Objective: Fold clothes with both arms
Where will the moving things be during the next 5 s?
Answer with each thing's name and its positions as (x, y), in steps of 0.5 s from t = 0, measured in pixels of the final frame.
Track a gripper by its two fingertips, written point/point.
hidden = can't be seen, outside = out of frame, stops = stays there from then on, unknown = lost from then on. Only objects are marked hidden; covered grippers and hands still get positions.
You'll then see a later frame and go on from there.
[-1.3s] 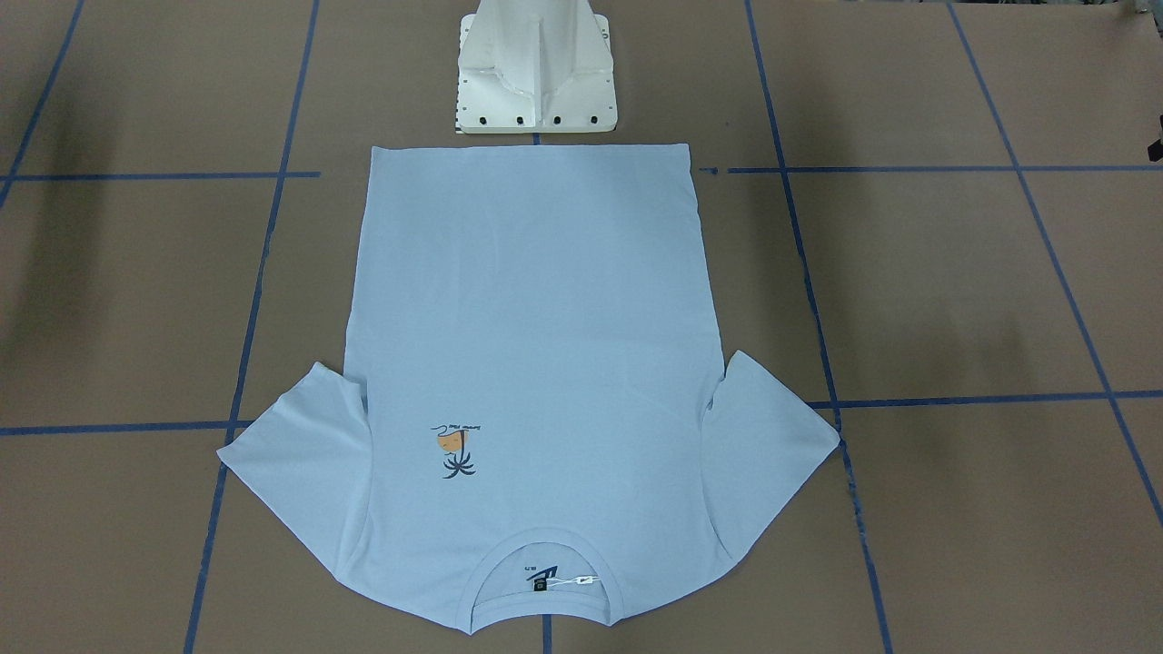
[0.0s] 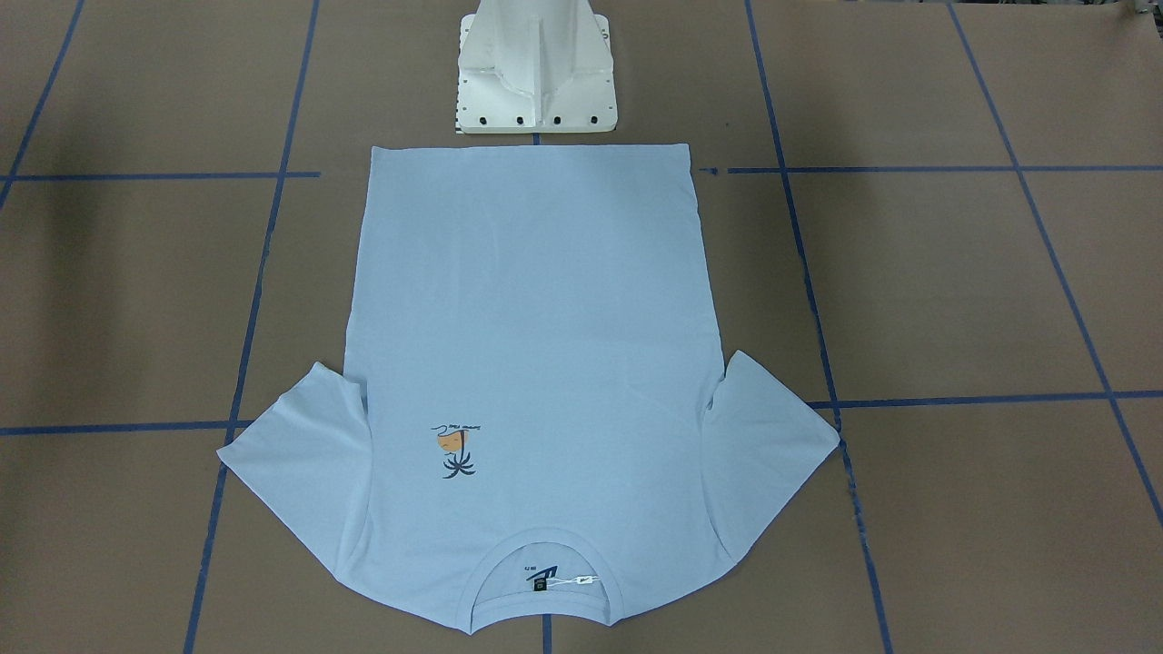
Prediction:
robot's right gripper: outside outside outside (119, 382)/(39, 407) (234, 425)/(172, 439) (247, 435)/(209, 442) (244, 448)/(209, 453) (237, 458)/(228, 459) (253, 462)/(253, 462) (369, 445)/(368, 445) (423, 457)/(423, 457)

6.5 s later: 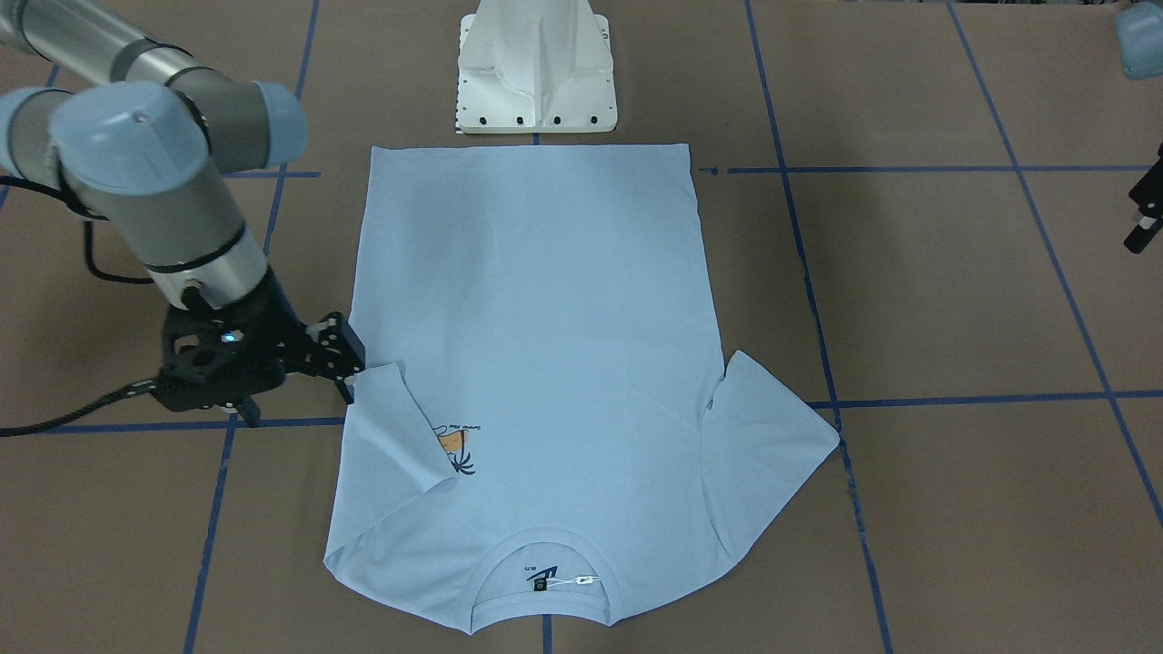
robot's left gripper: outside/(1135, 252) (1078, 333)/(1010, 319) (900, 401)/(860, 401) (875, 435)/(838, 438) (856, 441)/(823, 445) (846, 437)/(814, 440) (834, 433)/(812, 435) (819, 435)/(818, 435) (792, 431)/(791, 431) (705, 406)/(704, 406) (676, 405)/(675, 405)
robot's right gripper: (353, 401)/(268, 422) (191, 362)/(100, 388) (143, 354)/(53, 382) (139, 352)/(49, 380) (134, 350)/(44, 378) (131, 350)/(41, 376) (129, 349)/(40, 376) (129, 347)/(40, 374) stops

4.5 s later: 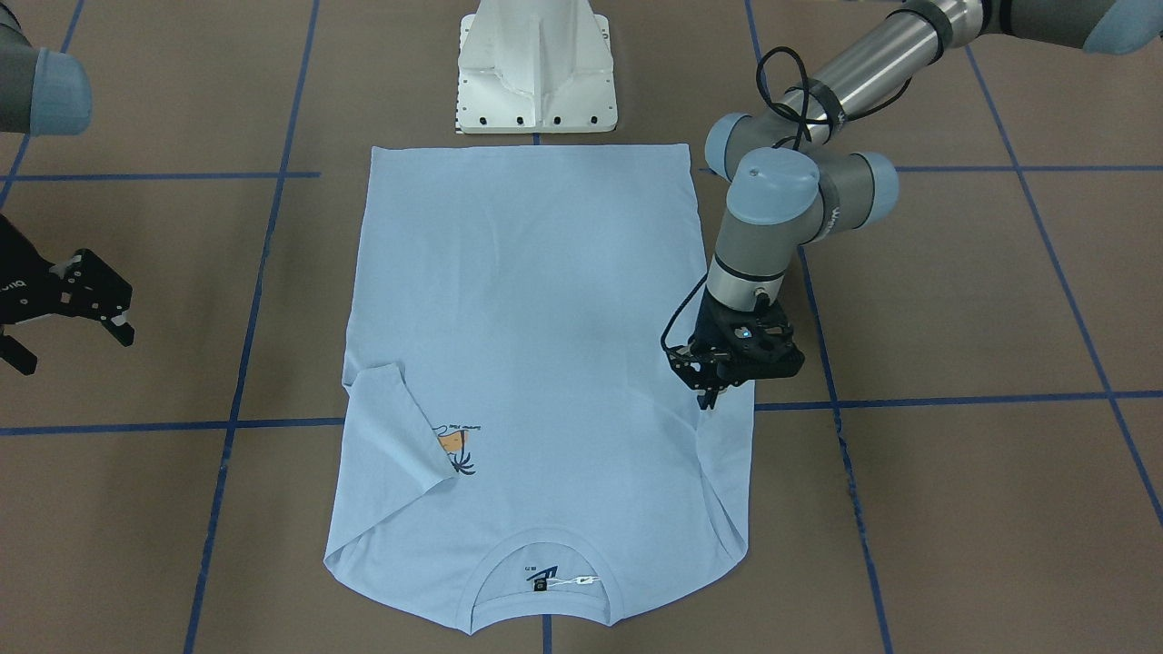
robot's left gripper: (704, 405)/(703, 406) (675, 405)/(674, 405) (663, 421)/(662, 421) (656, 423)/(655, 423) (670, 415)/(635, 418) (710, 357)/(644, 355) (721, 270)/(660, 265) (692, 189)/(647, 190) (684, 159)/(651, 165) (696, 150)/(663, 157) (692, 148)/(664, 154)
robot's right gripper: (129, 341)/(40, 367) (130, 338)/(40, 365) (128, 338)/(39, 364) (128, 338)/(38, 364) (130, 337)/(41, 363) (231, 313)/(154, 331) (381, 237)/(319, 242) (399, 169)/(347, 168) (403, 157)/(351, 155) (410, 151)/(358, 152) (411, 151)/(358, 152)

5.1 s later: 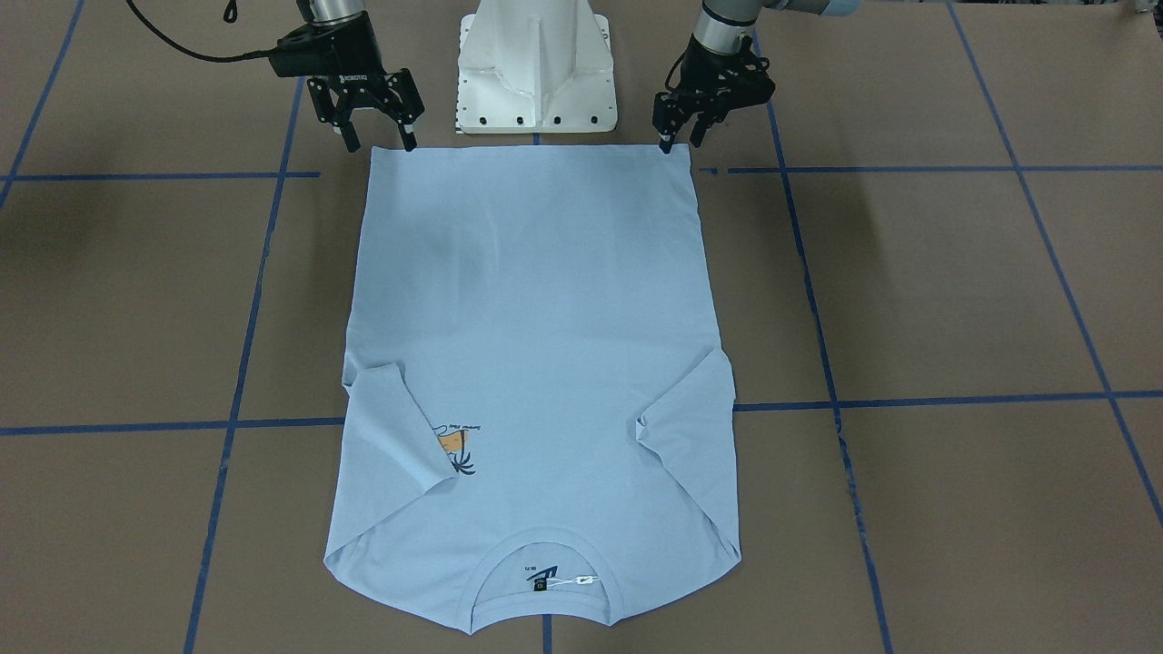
robot's left gripper: (692, 148)/(664, 153) (690, 151)/(666, 156) (679, 153)/(673, 154) (672, 151)/(671, 151) (667, 150)/(667, 150) stops
robot's right gripper: (411, 151)/(359, 152) (412, 149)/(360, 150) (413, 149)/(361, 150) (413, 146)/(370, 144) (401, 151)/(360, 145) (399, 158)/(365, 153) (395, 162)/(370, 158) stops

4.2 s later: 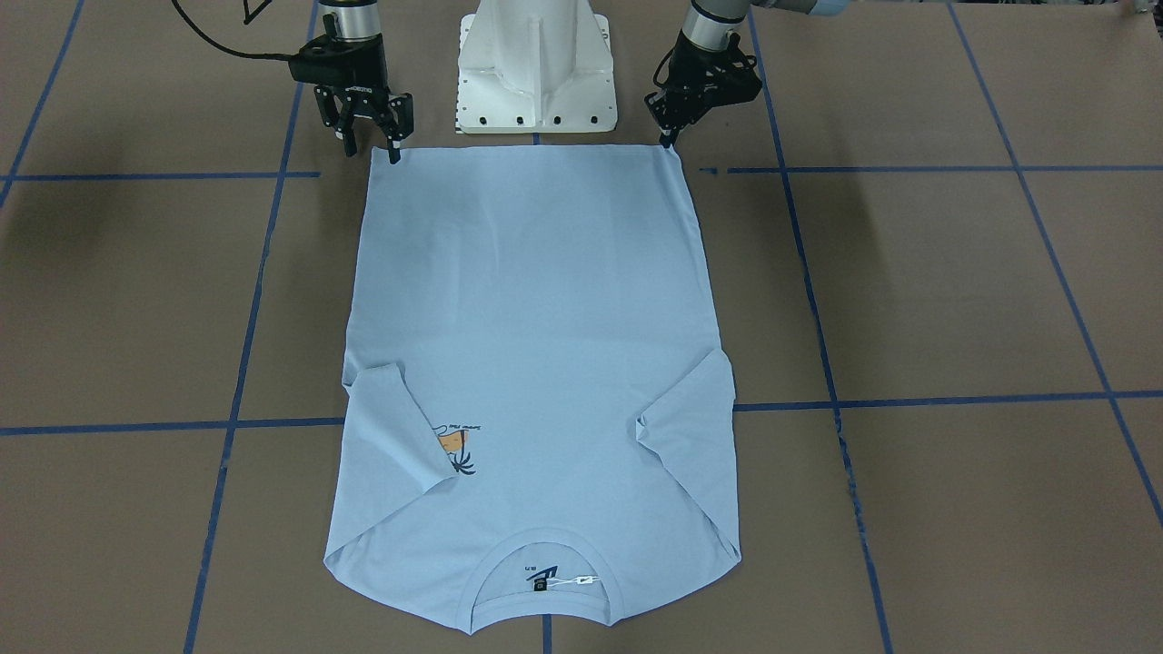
light blue T-shirt: (536, 391) (536, 391) (536, 391) (536, 390) (535, 390) (535, 389) (538, 341) (544, 306) (549, 289) (555, 344) (556, 365)
robot's left gripper: (665, 148)/(664, 148) (664, 148)/(664, 148) (662, 147)/(662, 147) (661, 147)/(661, 147) (660, 146)/(660, 146) (659, 144)/(659, 145) (658, 67)/(658, 67) (688, 1)/(687, 1) (712, 37)/(712, 37) (714, 156)/(713, 156) (757, 258)/(756, 258)
robot's right gripper: (394, 163)/(356, 157) (392, 163)/(353, 156) (388, 164)/(358, 158) (389, 160)/(362, 156) (385, 159)/(369, 156) (379, 156)/(378, 156) (376, 108)/(375, 108) (358, 44)/(357, 44) (361, 80)/(360, 80) (372, 220)/(371, 220) (361, 306)/(360, 306)

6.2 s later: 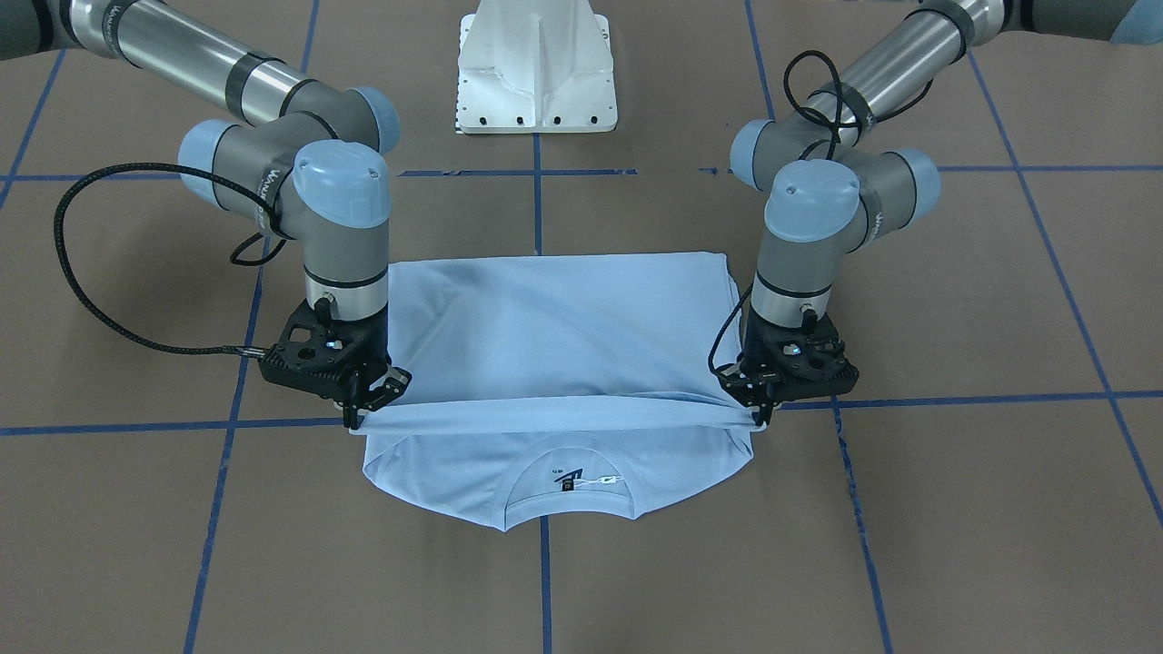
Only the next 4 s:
robot's left gripper: (759, 421)/(759, 421) (752, 426)/(752, 426) (753, 435)/(753, 435) (758, 434)/(743, 435) (777, 376)/(713, 375) (768, 284)/(715, 281) (736, 266)/(709, 265) (727, 260)/(700, 259) (723, 259)/(699, 258)
robot's right gripper: (356, 423)/(354, 423) (357, 446)/(356, 445) (356, 454)/(355, 453) (369, 453)/(354, 449) (406, 438)/(339, 434) (409, 427)/(337, 428) stops

